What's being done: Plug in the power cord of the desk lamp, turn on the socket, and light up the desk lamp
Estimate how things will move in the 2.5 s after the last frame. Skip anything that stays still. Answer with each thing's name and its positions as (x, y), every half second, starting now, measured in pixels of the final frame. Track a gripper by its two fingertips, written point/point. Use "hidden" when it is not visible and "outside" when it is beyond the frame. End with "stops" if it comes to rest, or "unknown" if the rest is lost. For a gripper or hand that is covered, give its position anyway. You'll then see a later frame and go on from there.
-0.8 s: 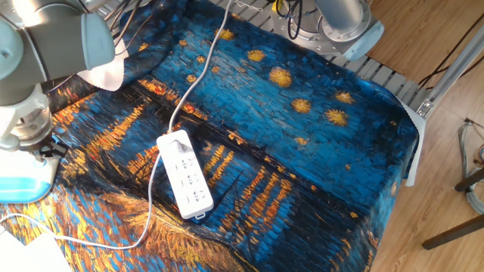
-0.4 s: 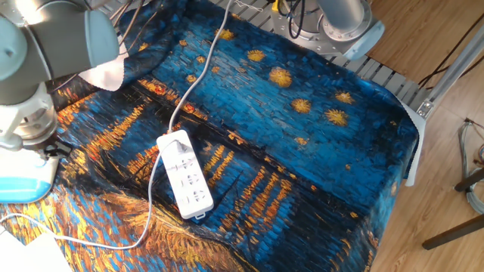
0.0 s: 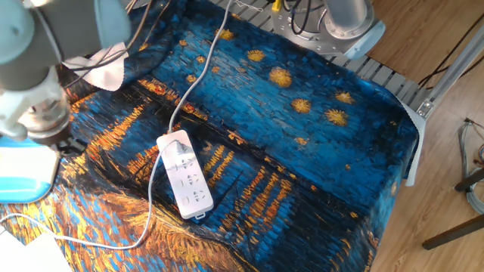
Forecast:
gripper: (65, 154)/(65, 153) (92, 147)/(92, 146) (113, 149)/(112, 148) (130, 141)/(129, 140) (137, 134)/(136, 134) (136, 136)/(135, 135)

